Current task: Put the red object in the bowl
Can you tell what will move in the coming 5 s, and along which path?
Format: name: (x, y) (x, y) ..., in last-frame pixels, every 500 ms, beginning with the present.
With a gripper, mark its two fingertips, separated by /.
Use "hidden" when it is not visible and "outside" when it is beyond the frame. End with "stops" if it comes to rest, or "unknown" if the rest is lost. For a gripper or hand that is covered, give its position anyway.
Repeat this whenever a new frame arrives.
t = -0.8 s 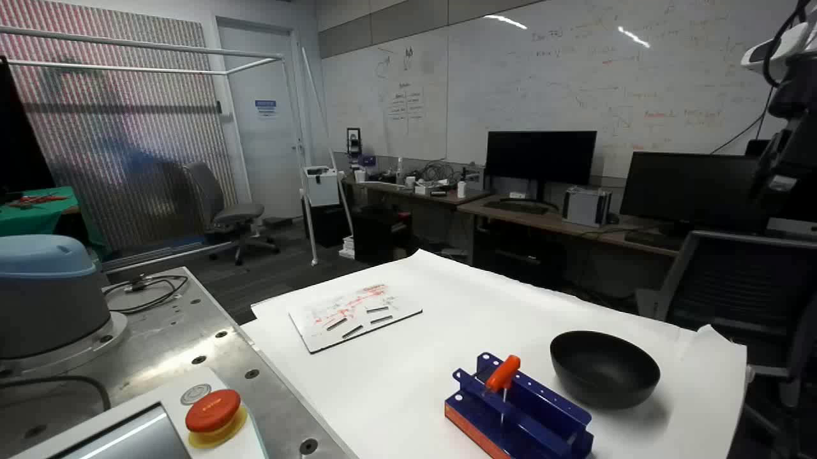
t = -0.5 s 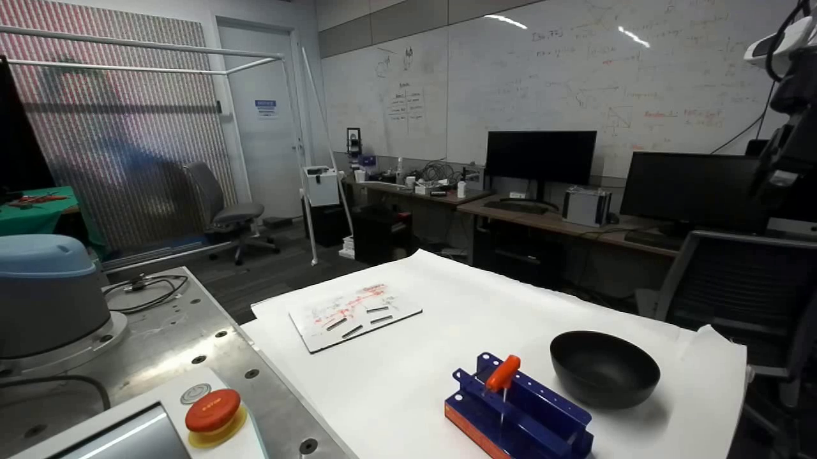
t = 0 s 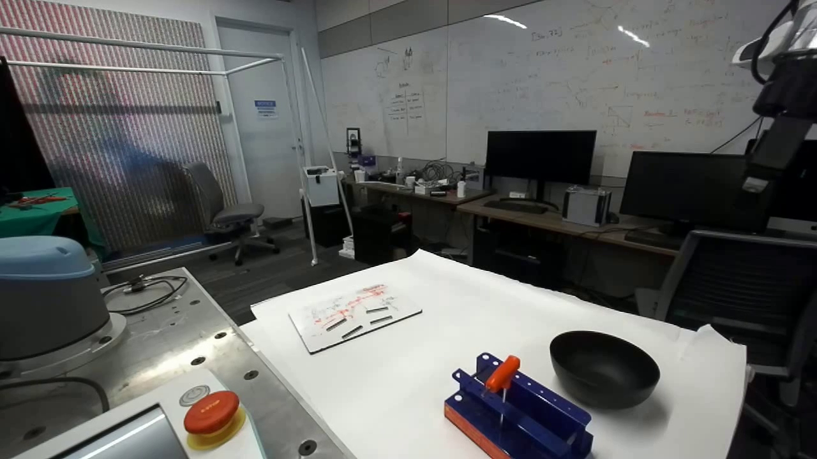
red T-handle hex key: (503, 380) (503, 380) (503, 380) (503, 380) (503, 380) (503, 379) (501, 360) (500, 340) (507, 309) (563, 266) (592, 295)
blue tool rack: (517, 416) (517, 416) (517, 416) (517, 416) (517, 416) (516, 416) (505, 414) (493, 412) (485, 411) stops
gripper: (737, 211)/(739, 214) (663, 256)/(634, 274) (598, 301)/(547, 319) (543, 322)/(486, 325) (535, 368)/(476, 368) (527, 386)/(486, 384) (507, 391)/(495, 390) (501, 370)/(489, 369) (509, 313)/(497, 311) (565, 269)/(553, 268) (600, 295)/(589, 295)

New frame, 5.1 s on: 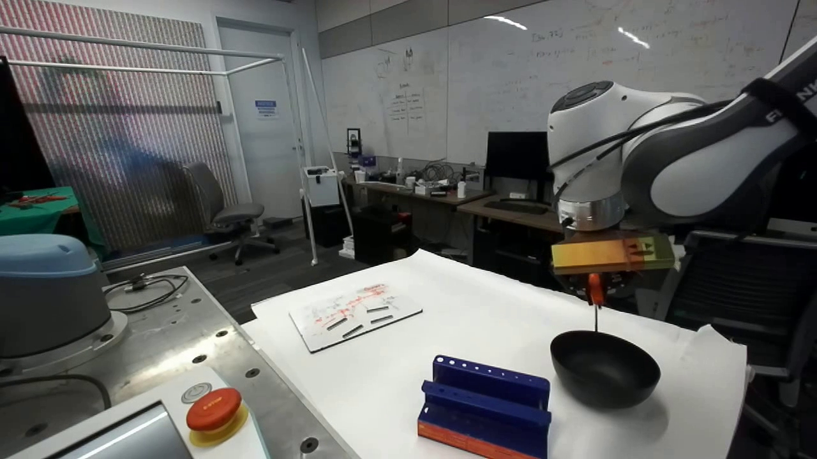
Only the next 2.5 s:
red T-handle hex key: (596, 300) (595, 333) (582, 352) (566, 370) stops
gripper: (601, 301)/(590, 302) (603, 333)/(593, 334) (607, 342)/(577, 348) (608, 338)/(558, 349) (587, 313)/(538, 318) (600, 296)/(550, 297)

